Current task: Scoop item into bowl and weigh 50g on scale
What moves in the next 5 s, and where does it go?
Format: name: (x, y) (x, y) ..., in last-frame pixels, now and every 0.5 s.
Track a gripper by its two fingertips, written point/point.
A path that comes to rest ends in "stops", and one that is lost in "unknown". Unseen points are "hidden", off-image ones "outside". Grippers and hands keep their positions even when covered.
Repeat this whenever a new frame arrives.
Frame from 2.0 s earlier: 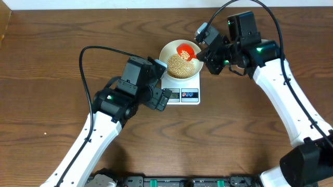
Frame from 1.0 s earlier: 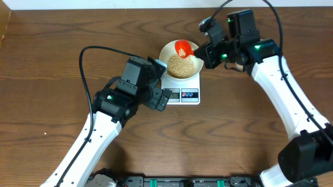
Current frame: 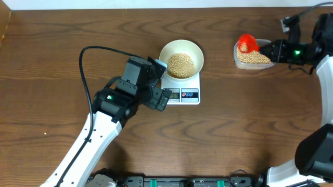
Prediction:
red measuring scoop: (252, 45) (266, 54) hidden (202, 34) (187, 52) (184, 56) (181, 60) (179, 62) (181, 57) (183, 54) (184, 53)
robot's right gripper: (260, 49)/(260, 49) (272, 57)/(272, 57) (268, 54)/(268, 54) (207, 40)/(207, 40) (192, 55)/(192, 55) (185, 61)/(185, 61) (183, 65)/(183, 65) (187, 63)/(187, 63) (191, 55)/(191, 55) (190, 57)/(190, 57) (193, 55)/(193, 55)

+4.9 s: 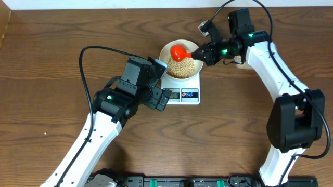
red measuring scoop: (183, 54) (187, 52) (188, 53) (185, 53) (181, 57) (177, 63) (179, 60) (181, 57) (181, 56) (182, 56) (186, 54)
robot's right gripper: (193, 55)/(193, 55) (197, 54)/(197, 54) (194, 55)/(194, 55) (187, 57)/(187, 57) (185, 61)/(185, 61) (181, 66)/(181, 66) (187, 61)/(187, 61) (192, 58)/(192, 58) (192, 58)/(192, 58) (193, 58)/(193, 58) (193, 56)/(193, 56)

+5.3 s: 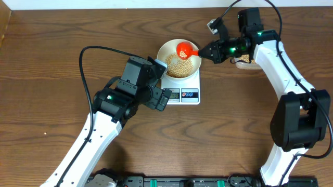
red measuring scoop: (189, 51) (191, 52) (190, 54) (191, 55) (190, 56) (189, 56) (189, 56) (187, 56) (186, 55) (186, 54) (212, 46)
robot's right gripper: (199, 53)/(199, 53) (201, 52)/(201, 52) (201, 55)/(201, 55) (197, 58)/(197, 58) (195, 58)/(195, 58) (195, 58)/(195, 58) (189, 61)/(189, 61) (191, 59)/(191, 59) (194, 57)/(194, 57) (195, 56)/(195, 56) (212, 47)/(212, 47)

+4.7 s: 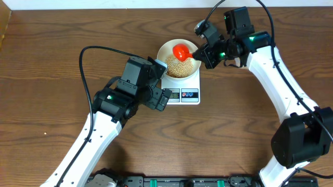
red measuring scoop: (186, 54) (229, 41) (268, 36) hidden (209, 35) (190, 54) (180, 65) (179, 66) (183, 61) (185, 57) (186, 55)
robot's right gripper: (194, 55)/(194, 55) (243, 44)/(243, 44) (271, 44)/(271, 44) (264, 39)/(264, 39) (206, 45)/(206, 45) (191, 60)/(191, 60) (185, 67)/(185, 67) (181, 71)/(181, 71) (187, 65)/(187, 65) (195, 58)/(195, 58) (195, 56)/(195, 56)

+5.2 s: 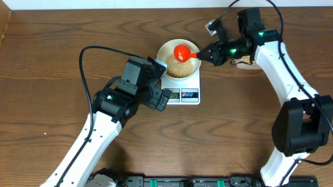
red measuring scoop: (187, 54) (245, 43) (269, 41) hidden hidden (268, 45) (262, 56) (261, 61) stops
robot's right gripper: (197, 56)/(197, 56) (254, 41)/(254, 41) (278, 47)/(278, 47) (268, 47)/(268, 47) (274, 43)/(274, 43) (265, 48)/(265, 48) (254, 48)/(270, 57) (249, 62)/(271, 73) (259, 71)/(288, 74) (279, 108)/(320, 108) (272, 95)/(309, 96)

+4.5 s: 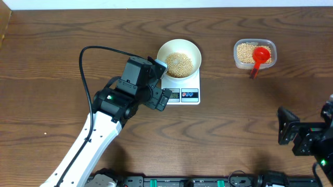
robot's left gripper: (145, 79)/(168, 93) (145, 79)/(168, 93) (145, 79)/(168, 93) (145, 79)/(168, 93) (145, 79)/(168, 93) (145, 79)/(168, 93) (129, 74)/(155, 87) (99, 86)/(129, 93) (95, 101)/(124, 104) (95, 104)/(123, 106) (95, 104)/(123, 106)
robot's right gripper: (279, 108)/(320, 108) (272, 95)/(309, 96) (260, 97)/(293, 96) (253, 104)/(282, 103) stops

